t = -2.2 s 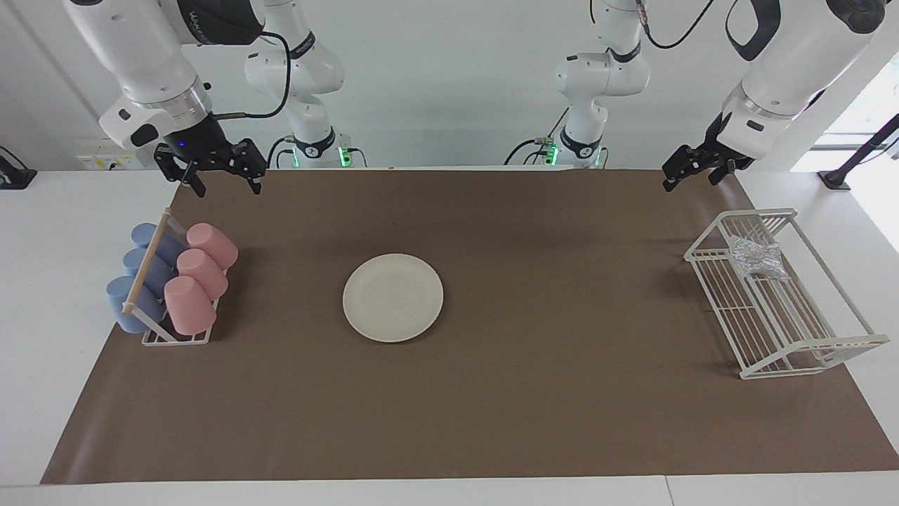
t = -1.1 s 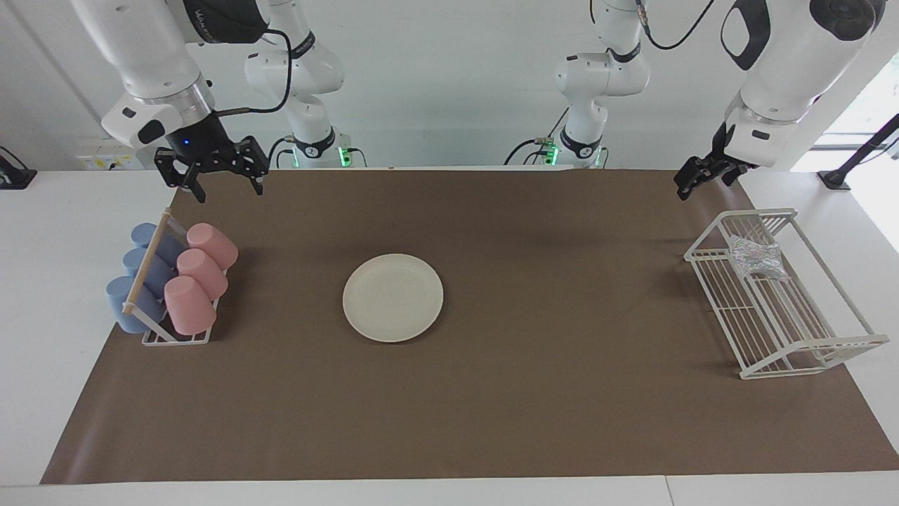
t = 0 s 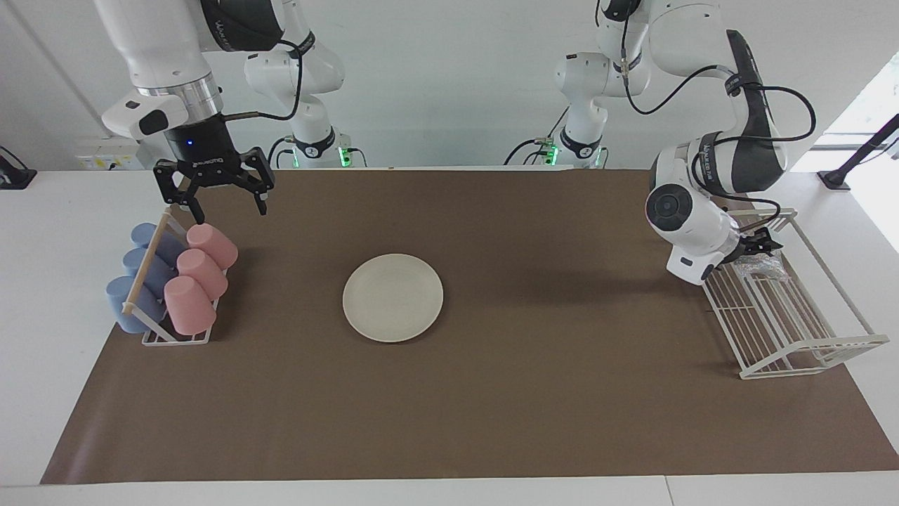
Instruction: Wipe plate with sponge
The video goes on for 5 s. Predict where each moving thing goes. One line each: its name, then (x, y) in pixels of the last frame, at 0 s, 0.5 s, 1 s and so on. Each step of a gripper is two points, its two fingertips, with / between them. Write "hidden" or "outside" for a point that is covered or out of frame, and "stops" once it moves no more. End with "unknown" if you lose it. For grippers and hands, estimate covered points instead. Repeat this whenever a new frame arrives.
silver mesh sponge: (756, 259) (759, 260) (759, 259) hidden (630, 208) (567, 198) (518, 188) (491, 183) (476, 178) (465, 175) (463, 174)
robot's left gripper: (725, 268)/(773, 254) (745, 266)/(762, 261) (753, 263)/(756, 262) (707, 228)/(709, 227) (642, 205)/(644, 205) (585, 197)/(586, 198) (519, 181)/(520, 181) (507, 179)/(507, 180) (492, 175)/(492, 176) (478, 171)/(478, 172) (478, 171)/(478, 172)
robot's right gripper: (214, 219)/(270, 213) (266, 194)/(308, 204) (300, 180)/(326, 202) (326, 170)/(340, 200) (332, 168)/(333, 203) (358, 163)/(358, 197) (351, 163)/(351, 199) (375, 153)/(372, 189) (412, 150)/(408, 186) (459, 149)/(455, 184) (468, 151)/(473, 184)

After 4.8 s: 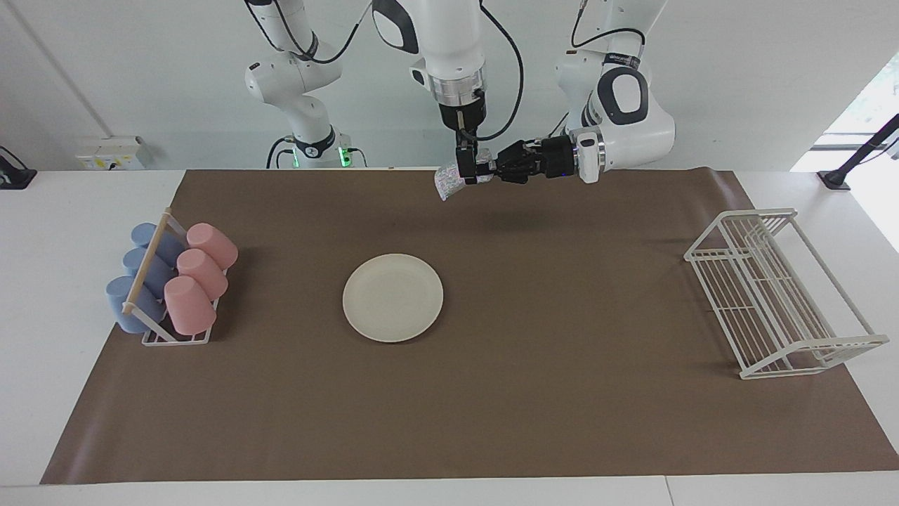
silver mesh sponge: (462, 174) (463, 174) (464, 173) (465, 172) (466, 172) (452, 195) (423, 243) (411, 268) (402, 281) stops
robot's left gripper: (477, 171)/(478, 172) (479, 171)/(479, 172) (479, 169)/(479, 171) (481, 169)/(481, 170) (482, 169)/(482, 170) (490, 166)/(495, 179) (525, 180)/(541, 193) (572, 187)/(597, 195) (587, 190)/(618, 196) stops
robot's right gripper: (473, 150)/(472, 184) (456, 148)/(465, 180) (454, 156)/(465, 185) (456, 168)/(461, 181) (461, 174)/(462, 178) (452, 184)/(454, 187) (420, 254)/(421, 257) (402, 271)/(404, 274) (404, 283)/(405, 286) (362, 300)/(364, 302) (401, 287)/(402, 290)

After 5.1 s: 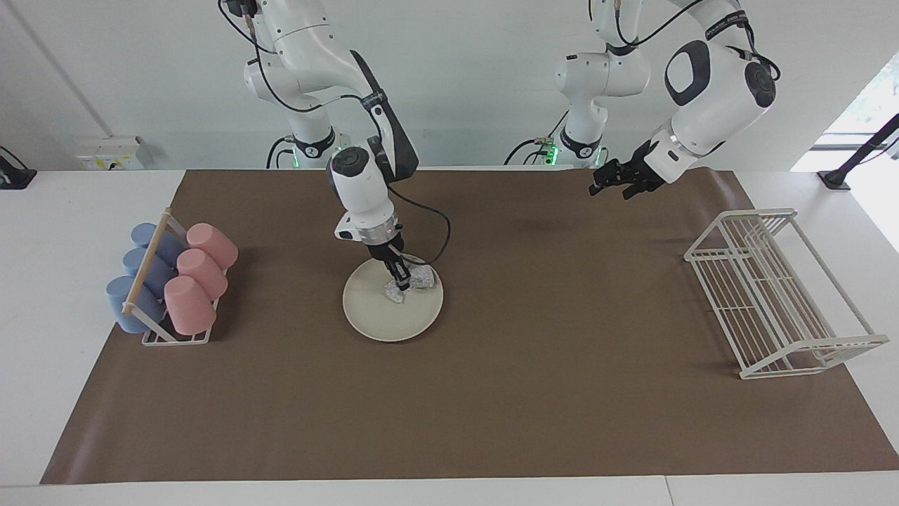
silver mesh sponge: (409, 282) (379, 296) (402, 286) (421, 280) (453, 259) (500, 224) (505, 220) (505, 219) stops
robot's left gripper: (592, 192)/(623, 196) (593, 193)/(623, 196) (593, 193)/(623, 196) (593, 193)/(624, 196) (592, 193)/(623, 195) (576, 182)/(592, 190) (560, 194)/(567, 207) (530, 206)/(539, 218) (525, 208)/(528, 213) (525, 208)/(525, 209) (525, 206)/(526, 206)
robot's right gripper: (402, 287)/(404, 289) (372, 299)/(374, 301) (400, 288)/(402, 291) (413, 285)/(414, 288) (440, 268)/(441, 271) (496, 225)/(497, 228) (497, 224)/(498, 227) (502, 215)/(503, 218) (499, 218)/(500, 221) (498, 219)/(499, 223) (452, 225)/(466, 249)

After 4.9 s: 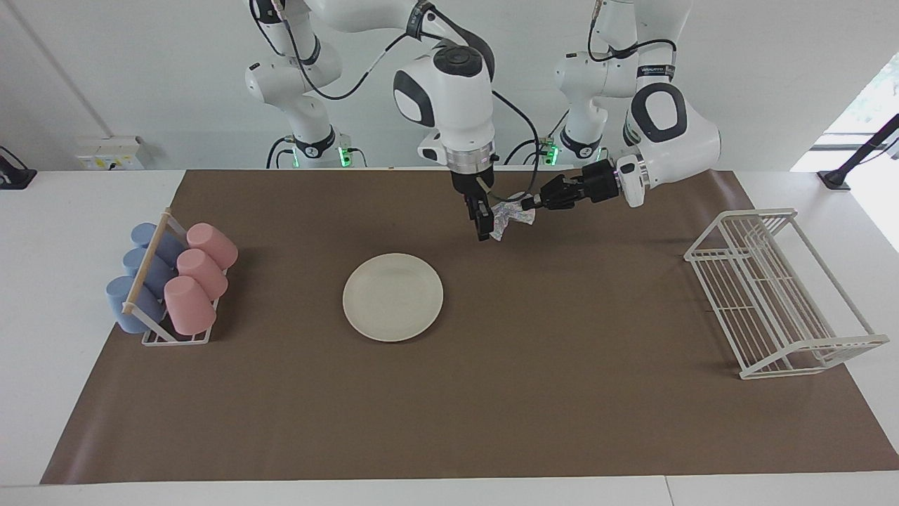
silver mesh sponge: (508, 214) (507, 212) (532, 208) (573, 206) (632, 196) (696, 189) (736, 208) (753, 260) stops
robot's left gripper: (524, 206)/(524, 207) (528, 205)/(528, 206) (547, 202)/(548, 202) (582, 198)/(583, 198) (638, 180)/(640, 180) (703, 171)/(705, 170) (743, 221)/(745, 220) (739, 260)/(740, 259) (742, 260)/(743, 259) (745, 260)/(747, 259) (730, 271)/(759, 248)
robot's right gripper: (474, 222)/(482, 241) (397, 230)/(423, 256) (298, 240)/(338, 255) (233, 209)/(282, 213) (209, 207)/(260, 206) (201, 199)/(253, 195) (199, 198)/(249, 195) stops

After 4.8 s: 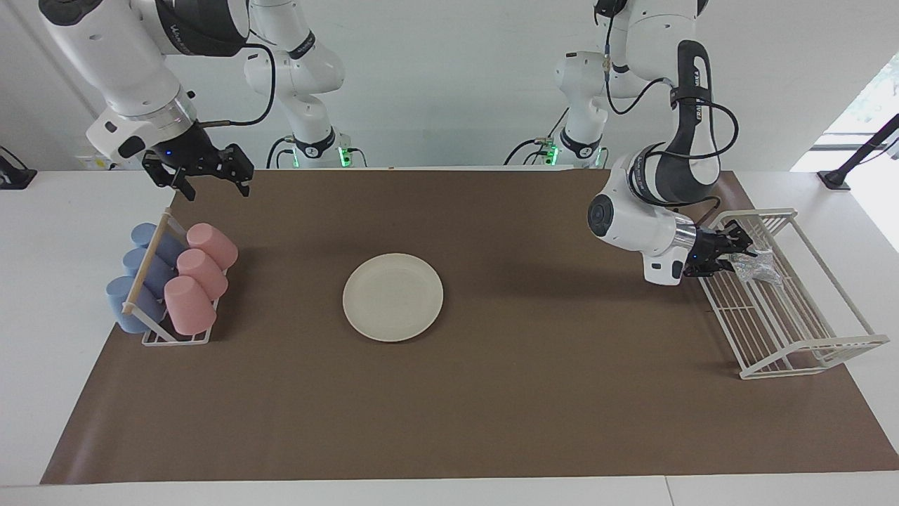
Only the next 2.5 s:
robot's left gripper: (738, 266)/(754, 253) (725, 273)/(760, 244) (717, 267)/(756, 238) (680, 248)/(718, 222) (663, 192)/(702, 179) (664, 176)/(707, 168)

